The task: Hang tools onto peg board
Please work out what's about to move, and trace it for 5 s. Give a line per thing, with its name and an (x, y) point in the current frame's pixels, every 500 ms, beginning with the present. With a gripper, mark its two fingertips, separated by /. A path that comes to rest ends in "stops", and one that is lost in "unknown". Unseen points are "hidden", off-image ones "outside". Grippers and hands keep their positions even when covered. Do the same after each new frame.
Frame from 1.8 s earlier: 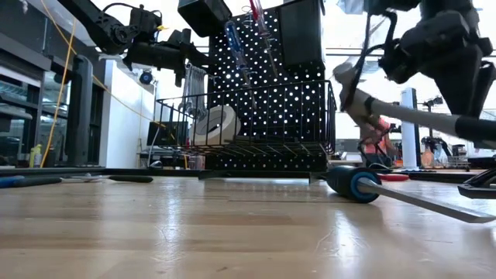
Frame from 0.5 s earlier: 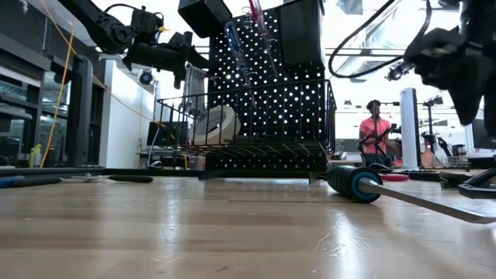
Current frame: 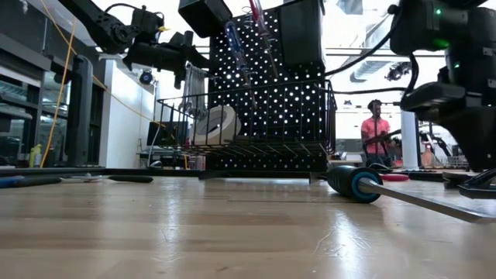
black pegboard with basket: (265, 91) (266, 91) (266, 91) (266, 91) (266, 91) (269, 90) (274, 89) (277, 88) stops
small metal nut: hidden hidden hidden (484, 162) (387, 73) (351, 41) (337, 28) (326, 15) hidden hidden hidden
robot's left gripper: (214, 74)/(217, 66) (215, 73)/(218, 66) (215, 75)/(217, 67) (212, 71)/(215, 64) (214, 71)/(216, 64) (217, 65)/(218, 58) stops
robot's right gripper: (482, 185)/outside (482, 184)/outside outside (492, 196)/(494, 196) (369, 77)/(371, 78) (335, 31)/(337, 33) (317, 25)/(319, 27) (318, 27)/(319, 28) outside/(320, 0) outside outside

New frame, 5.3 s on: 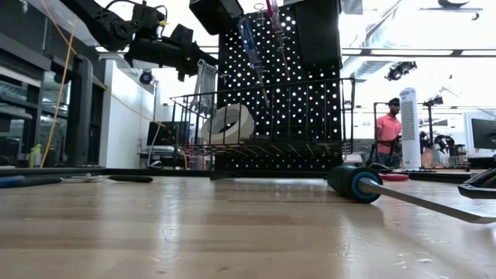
robot's left gripper: (216, 68)/(219, 63) (218, 62)/(220, 56) (225, 63)/(227, 57) (230, 61)/(232, 57) (241, 60)/(242, 53) (236, 50)/(234, 42) (237, 51)/(235, 42) (239, 60)/(238, 52) (239, 60)/(239, 55) stops
robot's right gripper: outside (325, 16)/(326, 17) (326, 21)/(328, 22) (324, 18)/(325, 19) (324, 19)/(325, 20) (327, 24)/(328, 25) (325, 25)/(326, 26) (323, 21)/(324, 22) outside outside outside

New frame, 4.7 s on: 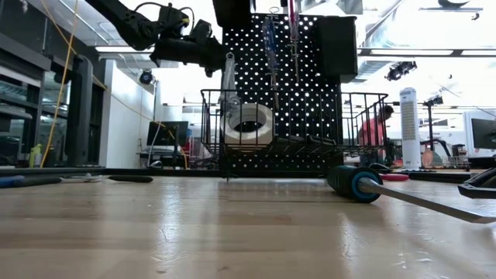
robot's right gripper: outside outside outside/(467, 7) outside outside outside outside outside outside (406, 114)/(408, 115) outside

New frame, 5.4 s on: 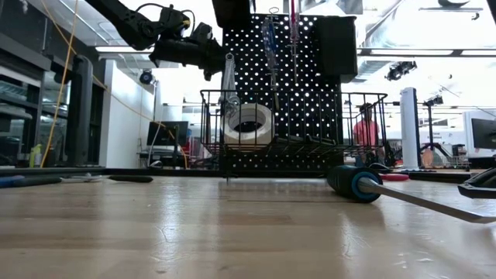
robot's right gripper: outside outside (483, 66)/(492, 76) outside outside outside outside outside outside outside outside

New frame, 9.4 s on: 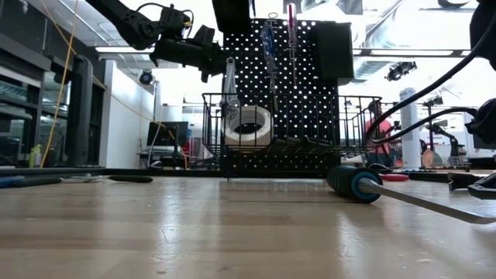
robot's right gripper: outside outside outside outside outside (364, 52)/(383, 71) (374, 152)/(395, 152) (350, 171)/(370, 172) (349, 194)/(369, 194) (344, 212)/(363, 210) (387, 213)/(389, 212)

